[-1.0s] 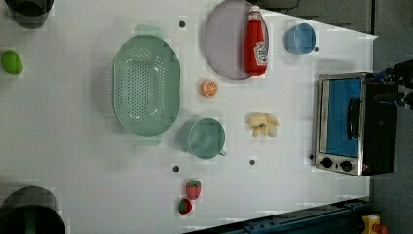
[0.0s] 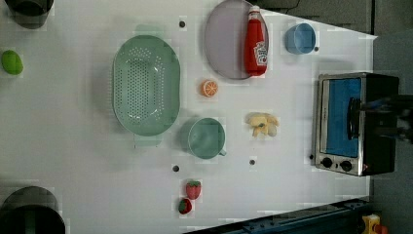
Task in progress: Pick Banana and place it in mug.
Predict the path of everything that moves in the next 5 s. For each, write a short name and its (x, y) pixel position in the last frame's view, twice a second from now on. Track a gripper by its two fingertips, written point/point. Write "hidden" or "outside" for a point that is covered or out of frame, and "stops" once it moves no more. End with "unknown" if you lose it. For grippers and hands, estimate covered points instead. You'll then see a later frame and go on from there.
peeled toy banana: (263, 124) (263, 124) (263, 124) (263, 124) (262, 120) (275, 119) (301, 118) (333, 112) (304, 120) (256, 127) (221, 120)
black robot gripper: (359, 108)/(373, 131) (320, 115)/(337, 127) (282, 122)/(302, 123) (256, 131)/(274, 126) (257, 130)/(271, 124) (271, 131)/(283, 125) (297, 132)/(311, 127) (324, 129)/(339, 124) (296, 138)/(313, 133) (250, 144)/(268, 138) (216, 137)/(234, 131)

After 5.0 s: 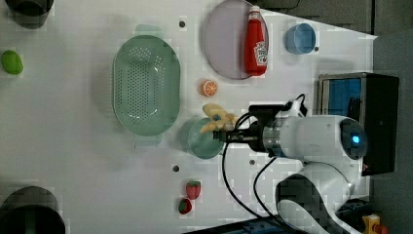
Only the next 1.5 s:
peeled toy banana: (219, 119) (209, 137) (205, 136) (205, 137)
black robot gripper: (214, 136)/(231, 131) (211, 146)/(229, 142) (241, 132)/(264, 136) (314, 120)/(334, 132)

